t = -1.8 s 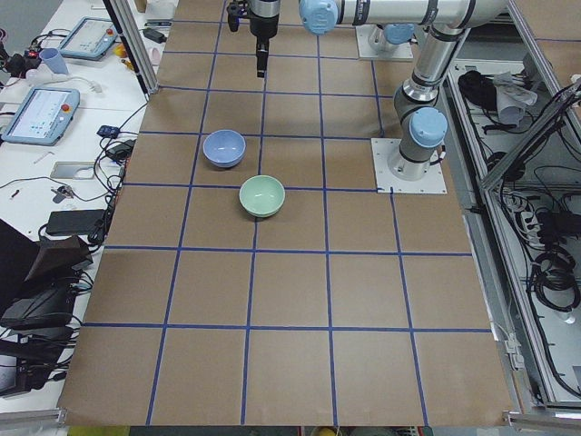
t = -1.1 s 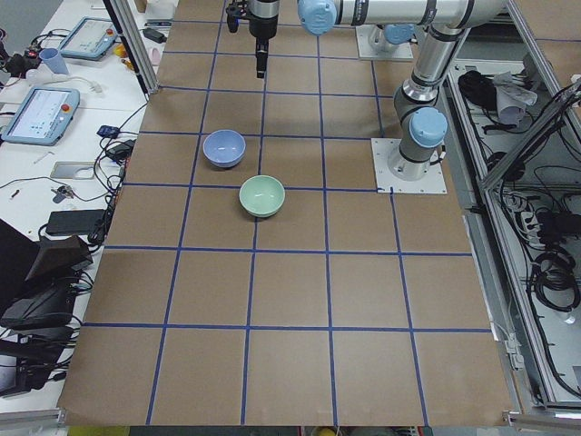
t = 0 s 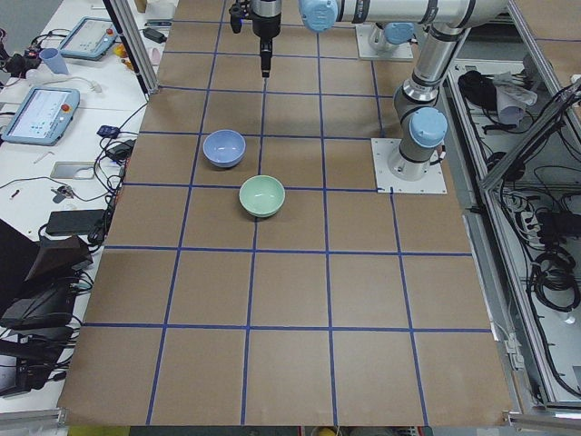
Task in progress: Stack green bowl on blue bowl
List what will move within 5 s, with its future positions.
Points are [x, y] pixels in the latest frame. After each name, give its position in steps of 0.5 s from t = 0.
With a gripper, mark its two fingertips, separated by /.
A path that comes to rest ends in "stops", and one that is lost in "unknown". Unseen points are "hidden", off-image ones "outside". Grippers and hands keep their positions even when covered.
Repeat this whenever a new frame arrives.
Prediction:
green bowl: [262, 196] [262, 196] [262, 196] [262, 196] [262, 196] [262, 196] [262, 196] [262, 196] [263, 195] [264, 195] [256, 178]
robot's left gripper: [266, 78]/[266, 58] [267, 77]/[268, 57] [266, 91]/[267, 72] [268, 136]/[267, 114] [262, 182]/[262, 158] [262, 209]/[263, 185] [263, 230]/[265, 205] [264, 232]/[265, 208] [266, 228]/[266, 210] [266, 218]/[266, 215] [263, 200]/[263, 199]

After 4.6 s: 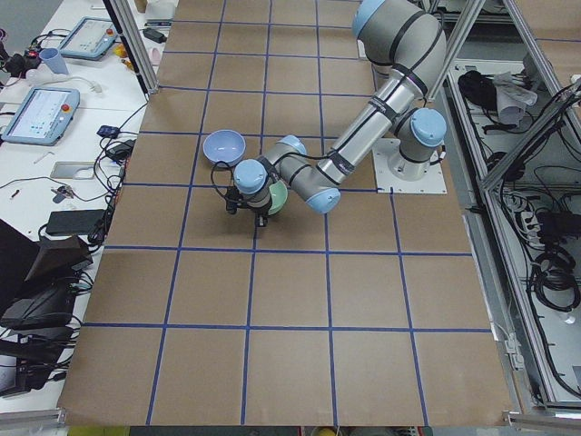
green bowl: [264, 194] [255, 175] [246, 156] [236, 137] [229, 137] [223, 138] [223, 139] [223, 140] [222, 141] [223, 142] [223, 148]
robot's left gripper: [266, 217]/[266, 215] [261, 196]/[261, 194] [248, 165]/[249, 164] [237, 157]/[237, 155] [225, 155]/[225, 153] [223, 156]/[223, 155] [223, 157]/[223, 155] [223, 157]/[223, 156] [223, 157]/[223, 156] [222, 157]/[222, 156] [223, 162]/[223, 149]

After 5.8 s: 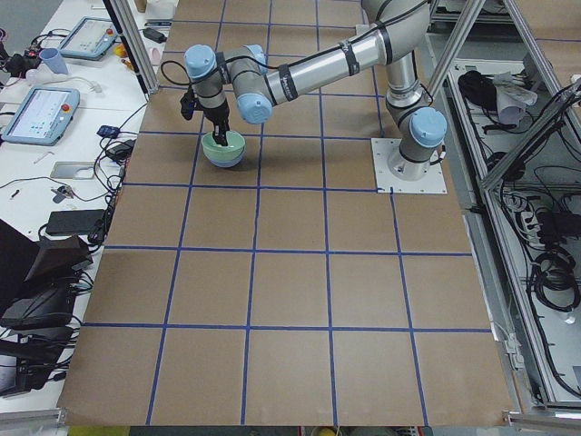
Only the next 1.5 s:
robot's left gripper: [226, 146]/[227, 132] [233, 116]/[235, 102] [249, 78]/[252, 63] [257, 63]/[261, 46]

